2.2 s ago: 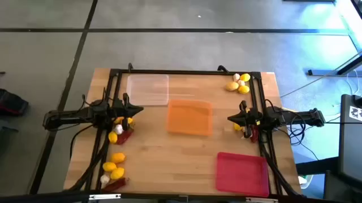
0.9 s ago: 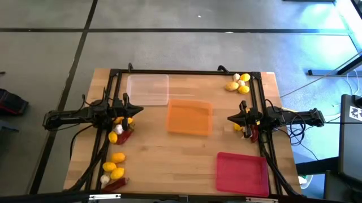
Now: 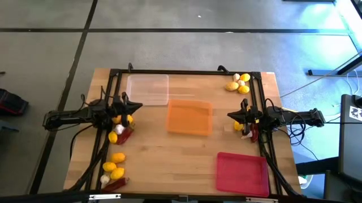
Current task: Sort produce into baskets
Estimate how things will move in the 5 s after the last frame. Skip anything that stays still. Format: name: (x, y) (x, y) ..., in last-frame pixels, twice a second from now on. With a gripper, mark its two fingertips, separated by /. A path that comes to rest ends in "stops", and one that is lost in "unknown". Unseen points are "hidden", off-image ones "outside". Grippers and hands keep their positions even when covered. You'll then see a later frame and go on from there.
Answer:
robot's left gripper: (142, 104)/(142, 105) (142, 104)/(142, 104) (142, 104)/(142, 104) (140, 100)/(141, 107) (143, 101)/(142, 110) (151, 113)/(150, 122) (141, 126)/(143, 133) (130, 127)/(135, 133) (125, 127)/(131, 133) (126, 129)/(131, 135) (130, 131)/(133, 135)

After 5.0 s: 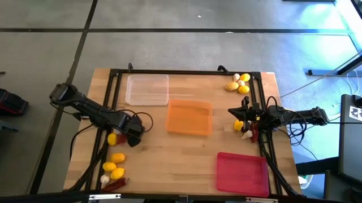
red chili pepper: (125, 136) (135, 129) hidden hidden hidden hidden (145, 91) stops
robot's left gripper: (130, 131)/(133, 135) (143, 122)/(144, 127) (145, 101)/(148, 107) (144, 86)/(148, 91) (148, 78)/(152, 82) (146, 83)/(150, 86) (144, 85)/(148, 89) (144, 83)/(150, 88) (149, 95)/(153, 101) (142, 114)/(145, 121) (130, 117)/(135, 124)

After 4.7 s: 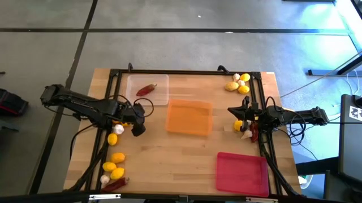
yellow lemon: (126, 121) hidden hidden hidden hidden hidden (164, 121) (177, 110) (176, 110) (176, 110) (179, 112)
robot's left gripper: (139, 117)/(143, 124) (124, 117)/(131, 123) (123, 118)/(129, 124) (125, 119)/(131, 124) (125, 120)/(130, 124) (134, 120)/(138, 125) (163, 119)/(165, 125) (176, 108)/(178, 114) (174, 104)/(177, 109) (173, 103)/(177, 111) (171, 103)/(175, 112)

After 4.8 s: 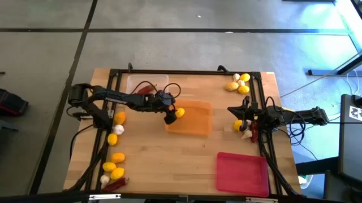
orange oval fruit: (119, 118) (119, 118) (119, 118) (119, 118) (119, 118) (119, 118) (119, 119) (118, 121) (118, 121) (127, 121) (146, 121)
robot's left gripper: (173, 103)/(177, 111) (160, 107)/(163, 116) (138, 108)/(144, 115) (130, 109)/(137, 115) (122, 112)/(129, 119) (120, 113)/(127, 119) (121, 116)/(126, 123) (120, 117)/(124, 124) (121, 118)/(123, 122) (129, 118)/(131, 121) (141, 115)/(143, 119)

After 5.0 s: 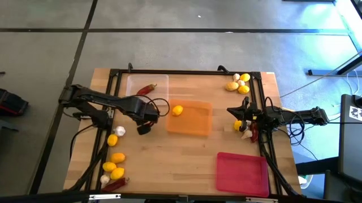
orange oval fruit: (146, 121) (148, 123) (150, 126) (150, 128) (152, 127) (154, 125) (162, 122) (178, 116) (178, 117) (176, 117) (174, 118)
robot's left gripper: (141, 115)/(143, 119) (146, 116)/(148, 121) (146, 118)/(148, 127) (148, 122)/(149, 130) (150, 123)/(151, 129) (152, 122)/(153, 128) (161, 118)/(162, 124) (177, 114)/(177, 120) (176, 115)/(176, 121) (174, 114)/(176, 123) (173, 116)/(173, 125)

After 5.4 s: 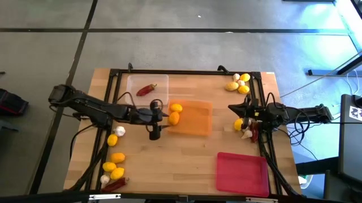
robot's right gripper: (228, 106)/(228, 106) (226, 110)/(226, 110) (237, 120)/(237, 120) (238, 125)/(242, 121) (235, 127)/(243, 121) (236, 127)/(242, 122) (234, 123)/(237, 119) (220, 116)/(223, 113) (204, 114)/(206, 110) stops

